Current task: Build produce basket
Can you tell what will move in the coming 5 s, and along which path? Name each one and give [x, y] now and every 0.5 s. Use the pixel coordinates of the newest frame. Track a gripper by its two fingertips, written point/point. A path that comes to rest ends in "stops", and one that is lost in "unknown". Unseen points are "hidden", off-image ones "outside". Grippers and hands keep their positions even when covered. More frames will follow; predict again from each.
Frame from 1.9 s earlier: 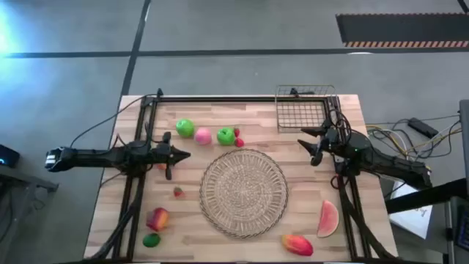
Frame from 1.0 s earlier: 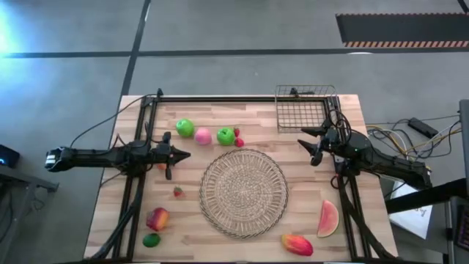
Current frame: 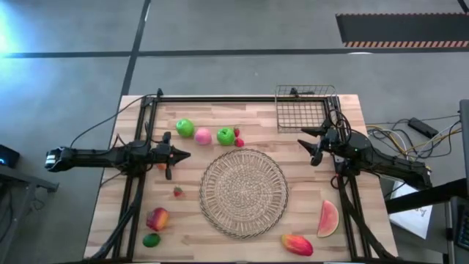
wire basket: [305, 109] [305, 109] [305, 109] [305, 109] [305, 109] [305, 109] [305, 109] [305, 109] [305, 109] [304, 111] [300, 120]
robot's right gripper: [295, 141]/[298, 132] [295, 141]/[298, 132] [297, 136]/[298, 131] [297, 127]/[299, 123] [303, 119]/[304, 114] [280, 130]/[279, 120] [273, 132]/[277, 123] [284, 139]/[287, 128] [286, 132]/[288, 122] [285, 126]/[285, 124] [280, 135]/[280, 135]

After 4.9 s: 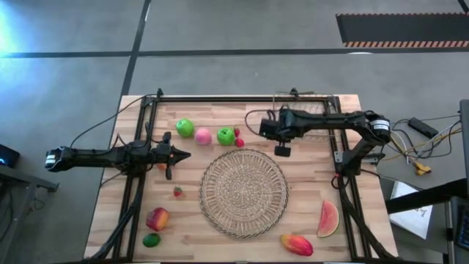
wire basket: [303, 117] [289, 132] [276, 158] [262, 170] [247, 178] [235, 185] [224, 191] [217, 191] [219, 183] [230, 178] [232, 177]
round wicker tray: [244, 193] [244, 193] [244, 193] [239, 197] [227, 204] [220, 210] [216, 213] [214, 213] [213, 209] stops
strawberry with green top: [178, 192] [178, 192] [178, 192] [178, 192] [176, 192] [172, 193] [169, 193] stops
robot's right gripper: [281, 133]/[281, 133] [274, 145]/[274, 145] [259, 171]/[259, 171] [237, 184]/[237, 184] [222, 190]/[222, 190] [210, 211]/[210, 211] [203, 226]/[203, 225] [209, 222]/[209, 213] [225, 207]/[225, 200] [224, 207]/[223, 197] [217, 233]/[214, 220]

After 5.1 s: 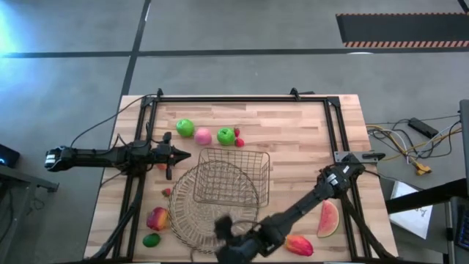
wire basket: [232, 177] [232, 175] [234, 167] [237, 158] [237, 158] [237, 158] [234, 168] [231, 179] [229, 185] stops
round wicker tray: [213, 207] [215, 203] [218, 198] [227, 193] stops
robot's right gripper: [218, 255]/[213, 243] [216, 228]/[216, 228] [230, 215]/[230, 215] [251, 203]/[251, 203] [238, 195]/[238, 195] [240, 185]/[239, 177] [241, 179]/[241, 179] [234, 189]/[234, 188] [232, 207]/[232, 206] [225, 209]/[225, 209] [235, 208]/[235, 203]

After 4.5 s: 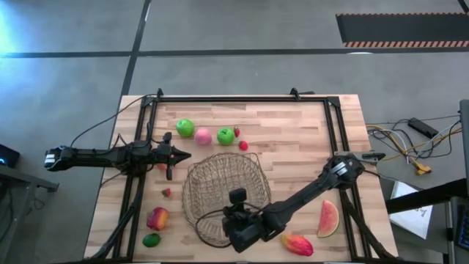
red-yellow mango: [297, 245] [297, 245] [297, 245] [297, 245] [297, 245] [297, 245] [297, 245] [297, 245] [297, 245] [280, 240] [264, 235]
robot's right gripper: [225, 209]/[225, 209] [235, 208]/[235, 203] [239, 226]/[239, 217] [242, 227]/[242, 227] [249, 216]/[249, 216] [261, 208]/[261, 208] [282, 227]/[282, 227] [299, 249]/[302, 239] [297, 258]/[302, 238] [295, 253]/[299, 236] [275, 246]/[277, 231]

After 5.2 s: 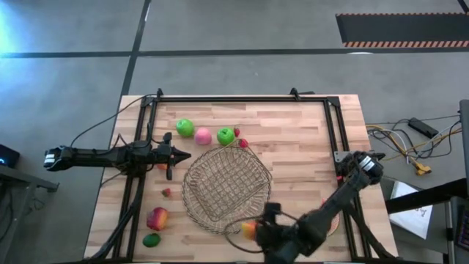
red-yellow mango: [257, 232] [250, 209] [243, 186] [235, 163] [245, 169] [247, 172] stops
robot's right gripper: [254, 236]/[255, 221] [226, 180]/[230, 167] [227, 165]/[235, 155] [228, 165]/[236, 154] [226, 167]/[235, 154] [227, 170]/[234, 159] [265, 194]/[269, 185] [315, 232]/[320, 224] [336, 229]/[339, 225] [316, 229]/[318, 226] [304, 220]/[306, 217]

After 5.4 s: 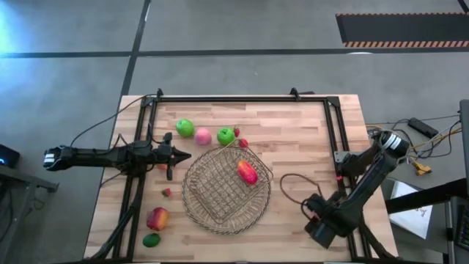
wire basket: [230, 182] [230, 182] [230, 182] [230, 182] [230, 182] [230, 182] [230, 182] [231, 181] [233, 179] [237, 176] [241, 172]
red-yellow mango: [247, 172] [247, 172] [247, 172] [247, 172] [247, 172] [247, 172] [247, 172] [248, 171] [250, 170] [253, 169] [257, 167]
watermelon slice: [320, 220] [319, 221] [317, 224] [310, 219] [298, 204] [270, 196] [243, 189] [232, 185] [233, 184] [237, 182] [242, 179]
robot's right gripper: [320, 219]/[328, 210] [320, 220]/[333, 212] [318, 216]/[324, 212] [311, 209]/[315, 206] [301, 195]/[304, 193] [291, 181]/[292, 178] [248, 175]/[249, 171] [226, 177]/[228, 172] [231, 175]/[233, 171] [237, 171]/[240, 166] [241, 166]/[245, 159]

